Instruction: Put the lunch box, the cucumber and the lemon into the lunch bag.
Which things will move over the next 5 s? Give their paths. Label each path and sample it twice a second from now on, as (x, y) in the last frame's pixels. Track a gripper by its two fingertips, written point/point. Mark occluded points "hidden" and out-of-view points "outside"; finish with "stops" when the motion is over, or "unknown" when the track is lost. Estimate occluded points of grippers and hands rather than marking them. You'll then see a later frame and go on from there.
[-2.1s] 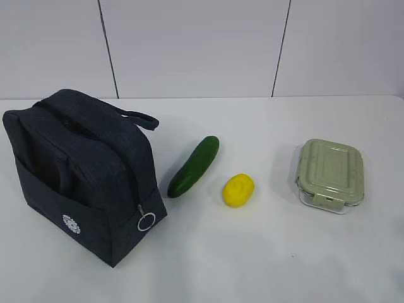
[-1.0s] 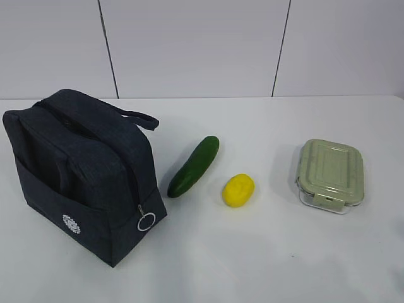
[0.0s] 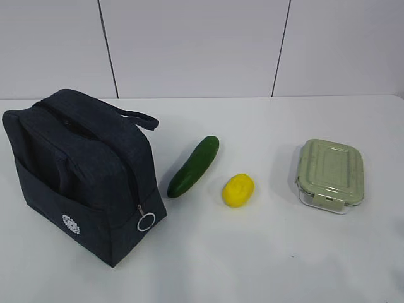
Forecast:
robot's right gripper: outside outside outside outside (356, 91)/(388, 104) (394, 83)/outside (376, 138)/(388, 156) outside outside (398, 165)/outside (377, 162)/(384, 182)

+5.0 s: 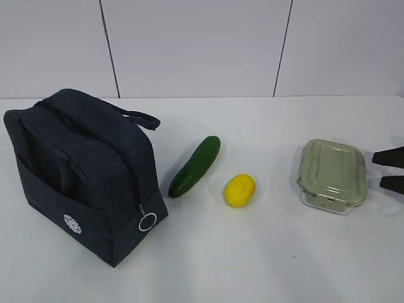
robot's right gripper: (378, 162)/(386, 183) (373, 167)/(381, 187) (358, 171)/(366, 190) (351, 173)/(359, 193) (352, 170)/(360, 189) (352, 170)/(360, 189) (352, 169)/(359, 188) (348, 169)/(356, 188) (347, 171)/(355, 189) stops

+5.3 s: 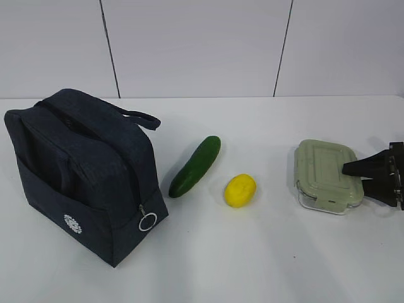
green-lidded lunch box: (328, 176) (328, 177) (328, 178) (328, 178) (328, 178) (327, 177) (327, 177) (330, 178) (332, 178) (321, 168) (325, 152)
robot's right gripper: (348, 174)/(354, 188) (348, 175)/(354, 189) (348, 176)/(354, 190) (348, 176)/(354, 190) (348, 176)/(354, 190) (348, 176)/(354, 190) (348, 176)/(354, 190) (351, 176)/(357, 190) (354, 173)/(361, 188) (342, 162)/(350, 176) (347, 140)/(354, 156)

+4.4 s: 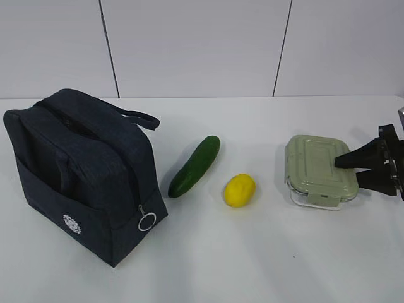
green-lidded lunch box: (321, 172) (324, 156) (326, 146) (327, 147) (327, 148) (327, 148) (327, 148) (327, 148) (328, 145) stops
navy lunch bag: (85, 175) (85, 175) (85, 175) (85, 175) (85, 175) (85, 175) (85, 175) (87, 175) (97, 173) (106, 170) (115, 168)
robot's left gripper: outside outside outside outside outside outside outside/(13, 122) (34, 133)/(50, 112) (49, 143)/(66, 125) (69, 147)/(84, 129) (79, 137)/(81, 134)
robot's right gripper: (341, 166)/(349, 180) (347, 140)/(355, 156) (346, 141)/(354, 156) (346, 141)/(354, 156) (347, 143)/(354, 158) (347, 143)/(354, 158) (347, 143)/(354, 158) (347, 143)/(354, 158) (348, 140)/(355, 154) stops

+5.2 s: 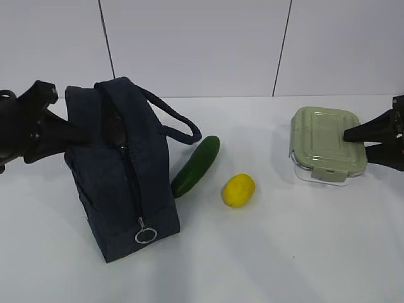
green-lidded lunch box: (328, 145) (320, 135) (300, 136) (263, 111) (224, 94) (180, 101) (139, 105) (110, 114) (101, 116) (97, 120) (110, 132)
navy lunch bag: (122, 167) (109, 163) (77, 157) (63, 160) (53, 163) (54, 164) (54, 164) (53, 164) (53, 164) (52, 165) (54, 168)
robot's left gripper: (86, 138)/(86, 138) (74, 135)/(74, 135) (46, 124)/(46, 124) (21, 118)/(21, 118) (15, 123)/(15, 123) (15, 123)/(15, 123) (15, 123)/(15, 123) (17, 122)/(17, 122) (19, 121)/(19, 121) (30, 118)/(30, 118) (43, 121)/(43, 121)
robot's right gripper: (348, 140)/(355, 154) (342, 129)/(350, 145) (318, 128)/(326, 144) (289, 103)/(298, 119) (245, 77)/(255, 96) (200, 81)/(213, 101) (164, 87)/(179, 107) (141, 90)/(157, 110) (122, 91)/(139, 111) (121, 101)/(139, 117) (132, 114)/(151, 126)

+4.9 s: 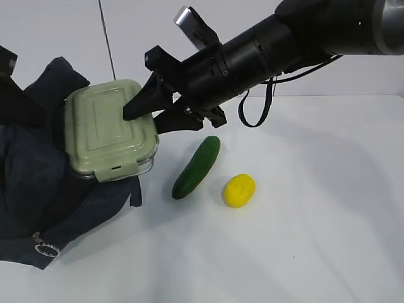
green-lidded lunch box: (111, 130) (107, 137) (104, 144) (100, 152) (95, 160) (87, 153) (78, 156) (73, 184) (67, 181) (71, 185) (77, 194)
navy lunch bag: (54, 167) (56, 169) (58, 171) (60, 175) (58, 187) (60, 186) (62, 187) (65, 193) (59, 183) (63, 189) (68, 199)
robot's left gripper: (41, 119)/(41, 119) (55, 116)/(55, 116) (57, 125)/(57, 125) (66, 131)/(66, 131) (65, 145)/(65, 145) (68, 140)/(68, 140) (74, 134)/(74, 134) (76, 136)/(76, 136) (76, 136)/(76, 136) (76, 139)/(76, 139) (75, 140)/(75, 140)
robot's right gripper: (131, 113)/(150, 125) (115, 125)/(134, 133) (105, 122)/(123, 123) (106, 129)/(123, 130) (104, 138)/(120, 139) (100, 131)/(117, 134) (89, 133)/(106, 136) (87, 160)/(103, 163) (79, 153)/(94, 159) (81, 152)/(96, 155) (87, 166)/(104, 165)

